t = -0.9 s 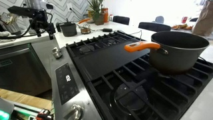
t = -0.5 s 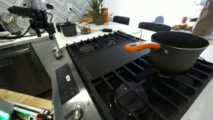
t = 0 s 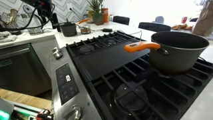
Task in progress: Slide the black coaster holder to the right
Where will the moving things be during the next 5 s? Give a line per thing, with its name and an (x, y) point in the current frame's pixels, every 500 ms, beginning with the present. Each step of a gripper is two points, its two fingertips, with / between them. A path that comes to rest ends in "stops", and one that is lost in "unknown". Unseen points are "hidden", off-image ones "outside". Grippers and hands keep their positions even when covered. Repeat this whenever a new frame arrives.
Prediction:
gripper: (55, 29)/(46, 24) (67, 22)/(62, 16) (77, 23)/(76, 18) (78, 23)/(77, 18) (80, 26)/(80, 21) (84, 29)/(83, 25) (86, 30)/(86, 27) (86, 30)/(86, 28) (86, 31)/(86, 30) (86, 31)/(86, 31) (84, 32)/(84, 32)

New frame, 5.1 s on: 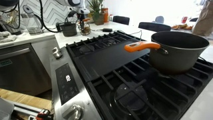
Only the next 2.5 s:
black wire coaster holder: (85, 30) (81, 33) (79, 35) (77, 36) (76, 37) (76, 37)
gripper: (83, 32)/(83, 32) (79, 34)/(79, 34) (75, 37)/(75, 36) (74, 37)/(74, 37) (74, 36)/(74, 36) (72, 33)/(73, 31)

